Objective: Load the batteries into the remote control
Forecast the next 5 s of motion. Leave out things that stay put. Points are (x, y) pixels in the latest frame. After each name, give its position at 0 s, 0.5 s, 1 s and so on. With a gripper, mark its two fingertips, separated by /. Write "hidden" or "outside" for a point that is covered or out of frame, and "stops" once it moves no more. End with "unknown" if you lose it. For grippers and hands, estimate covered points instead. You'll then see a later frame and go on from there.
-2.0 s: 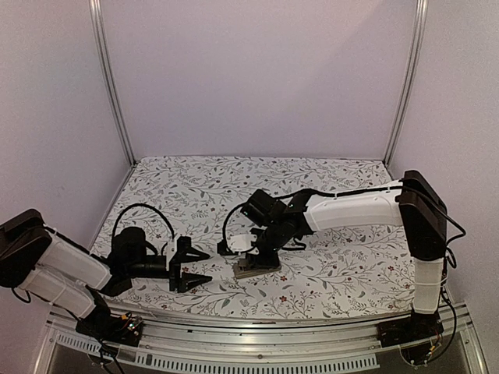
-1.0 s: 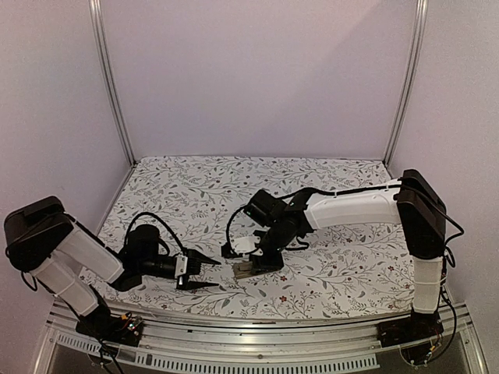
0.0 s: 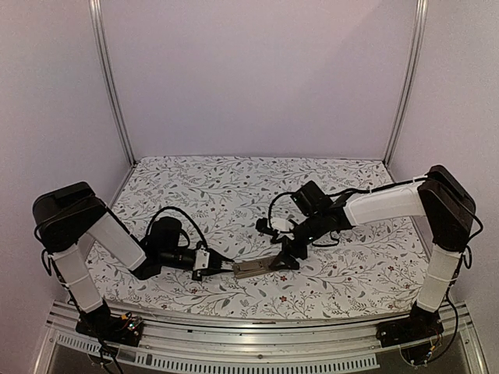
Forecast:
robot's left gripper: (233, 262)/(232, 270) (233, 265)/(232, 272) (234, 266)/(234, 270) (234, 267)/(234, 267) (234, 269)/(234, 270) (235, 258)/(235, 258) (237, 260)/(237, 260) (238, 263)/(238, 263) (239, 263)/(239, 265) (238, 257)/(237, 265) (232, 249)/(233, 262)
robot's right gripper: (270, 269)/(272, 243) (267, 279)/(265, 258) (265, 282)/(263, 262) (264, 285)/(263, 265) (264, 284)/(263, 265) (264, 284)/(263, 265) (264, 284)/(263, 265) (264, 284)/(263, 265) (263, 283)/(263, 264) (263, 283)/(263, 263) (265, 279)/(268, 265)

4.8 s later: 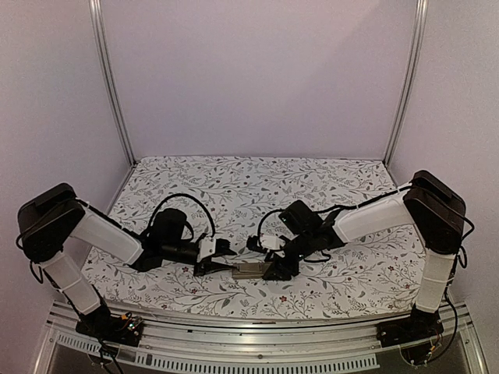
robot's left gripper: (235, 255)/(234, 267) (225, 244)/(229, 255) (218, 251)/(224, 258) (215, 253)/(222, 262) (228, 260)/(233, 270) (235, 265)/(237, 272) (238, 263)/(241, 270) (239, 262)/(242, 269) (240, 262)/(243, 269) (237, 265)/(240, 272) (237, 265)/(240, 273)
robot's right gripper: (264, 279)/(265, 263) (265, 283)/(271, 271) (259, 283)/(274, 276) (246, 291)/(272, 280) (263, 243)/(276, 237) (252, 255)/(258, 250) (250, 257)/(256, 252) (252, 262)/(257, 258) (254, 267)/(260, 263) (258, 264)/(264, 258) (270, 279)/(273, 277)

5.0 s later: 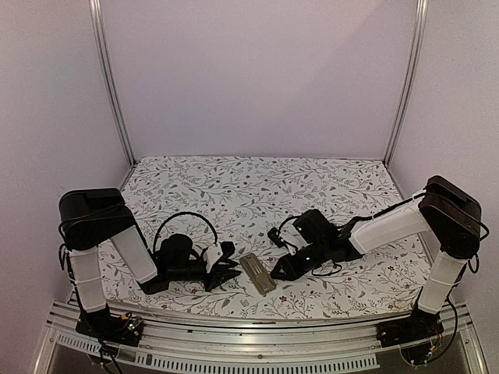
robot's left gripper: (237, 265)/(240, 273) (236, 266)/(238, 273) (240, 283)/(237, 303) (248, 281)/(246, 300) (248, 283)/(246, 300) (248, 283)/(247, 299) (249, 281)/(247, 298) (249, 281)/(248, 297) (249, 281)/(248, 297) (245, 284)/(244, 301) (239, 287)/(237, 304)
robot's right gripper: (271, 277)/(274, 275) (263, 290)/(266, 288) (258, 240)/(262, 235) (258, 248)/(261, 243) (258, 255)/(260, 252) (258, 257)/(259, 255) (258, 258)/(259, 256) (255, 259)/(256, 257) (255, 263)/(259, 255) (247, 246)/(254, 233) (247, 248)/(247, 248)

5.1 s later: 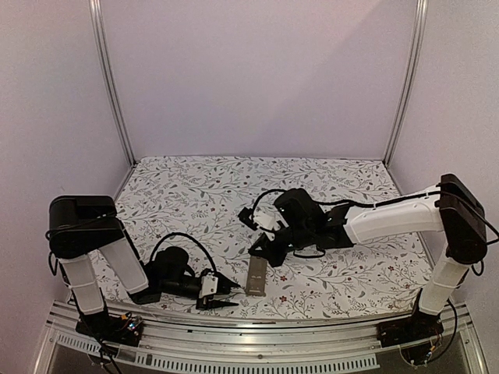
white remote control: (257, 274) (256, 274) (257, 274) (256, 275) (253, 274) (243, 267) (225, 261) (223, 259) (221, 214) (219, 189) (219, 184)
battery cover: (257, 268) (257, 268) (257, 268) hidden hidden (239, 261) (220, 254) (218, 259) hidden hidden hidden
robot's left gripper: (239, 287)/(237, 304) (239, 286)/(238, 304) (236, 269)/(238, 289) (212, 237)/(225, 259) (204, 229)/(217, 251) (214, 244)/(214, 272) (219, 252)/(216, 272) (221, 260)/(220, 265) (216, 215)/(219, 221) (215, 187)/(219, 191) (215, 187)/(219, 191)
robot's right gripper: (250, 253)/(250, 253) (253, 266)/(254, 266) (240, 238)/(265, 224) (231, 277)/(266, 272) (248, 282)/(262, 281) (237, 272)/(250, 268) (223, 271)/(232, 266) (219, 273)/(229, 267) (232, 188)/(260, 182) (211, 187)/(238, 189) (205, 183)/(220, 184)

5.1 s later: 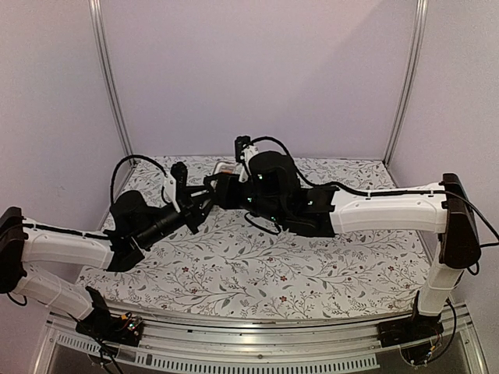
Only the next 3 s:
white remote control: (219, 184) (265, 205) (292, 233) (297, 251) stops
robot's left gripper: (214, 187)/(220, 192) (204, 205)/(223, 229) (200, 207)/(220, 230) (199, 207)/(220, 231) (189, 202)/(212, 222) (123, 186)/(150, 188) (104, 206)/(132, 206)
robot's right gripper: (205, 183)/(220, 184) (256, 194)/(271, 196) (287, 245)/(302, 244) (287, 249)/(304, 249) (284, 240)/(314, 240) (385, 182)/(409, 200) (402, 201)/(423, 220)

